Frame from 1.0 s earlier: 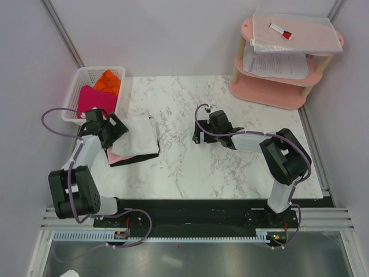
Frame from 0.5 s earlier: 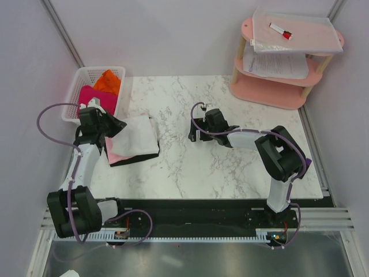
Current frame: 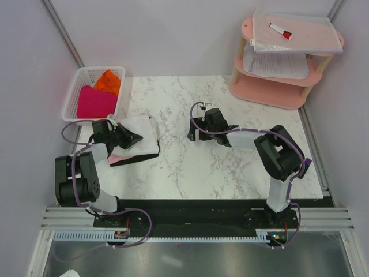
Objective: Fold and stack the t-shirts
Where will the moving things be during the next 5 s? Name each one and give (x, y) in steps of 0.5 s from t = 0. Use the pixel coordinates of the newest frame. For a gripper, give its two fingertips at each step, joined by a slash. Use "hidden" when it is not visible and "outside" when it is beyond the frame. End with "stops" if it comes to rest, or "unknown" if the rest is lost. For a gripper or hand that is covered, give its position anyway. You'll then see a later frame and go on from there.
stack of folded t-shirts (white, pink, black): (133, 140) (132, 140) (132, 140) (132, 140) (132, 140) (132, 140) (132, 141) (129, 147) (128, 149) stops
robot's left gripper: (141, 137)/(141, 137) (131, 142)/(131, 142) (127, 142)/(127, 142) (129, 140)/(129, 140) (144, 110)/(144, 110) (144, 107)/(144, 107) (143, 118)/(143, 118) (142, 127)/(142, 127) (148, 123)/(148, 123) (162, 133)/(162, 133) (152, 142)/(152, 142)

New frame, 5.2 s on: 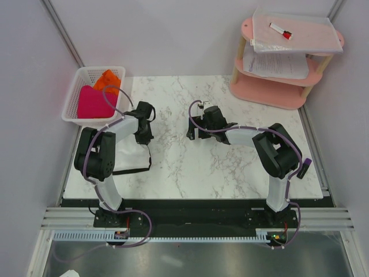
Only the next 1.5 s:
stack of folded t-shirts (white, pink, black): (125, 151) (103, 158) (94, 162) (94, 162)
robot's left gripper: (146, 144)/(146, 144) (118, 151)/(118, 151) (120, 147)/(134, 144) (149, 125)/(165, 123)
robot's right gripper: (188, 135)/(203, 133) (188, 135)/(202, 133) (188, 135)/(203, 132) (199, 127)/(216, 125)

